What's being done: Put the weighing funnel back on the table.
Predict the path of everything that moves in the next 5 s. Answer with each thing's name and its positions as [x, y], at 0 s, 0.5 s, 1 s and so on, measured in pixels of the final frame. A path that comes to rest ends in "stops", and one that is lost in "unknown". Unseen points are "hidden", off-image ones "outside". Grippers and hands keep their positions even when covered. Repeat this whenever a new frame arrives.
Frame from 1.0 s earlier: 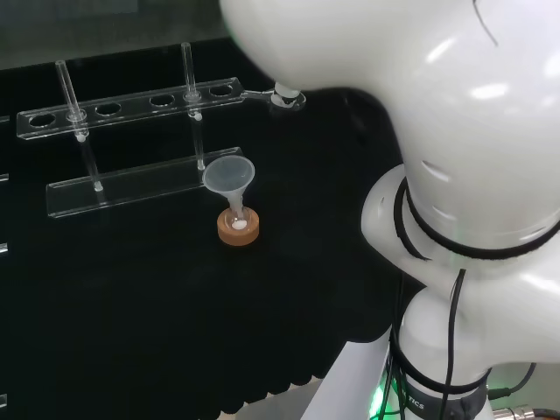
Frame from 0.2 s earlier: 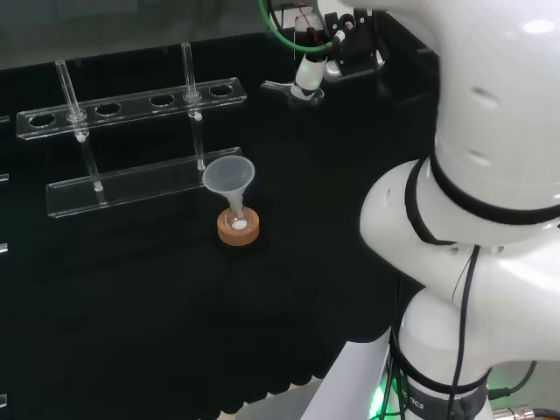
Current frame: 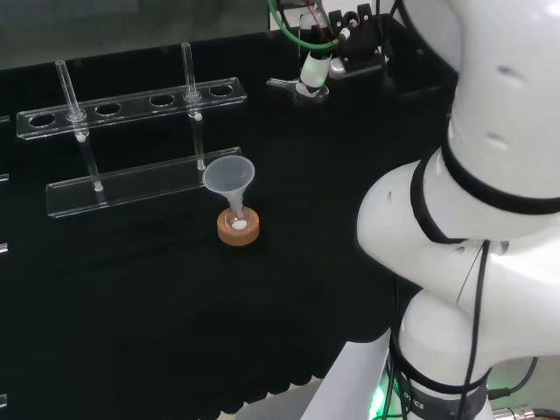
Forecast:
glass weighing funnel: [301, 89] [296, 85] [296, 86] [307, 121] [311, 135] [311, 142] [310, 146] [308, 148] stops
robot's hand: [310, 94] [300, 92] [305, 83] [313, 129] [320, 137] [320, 145] [318, 150] [316, 151] [314, 153] [310, 150] [301, 142]

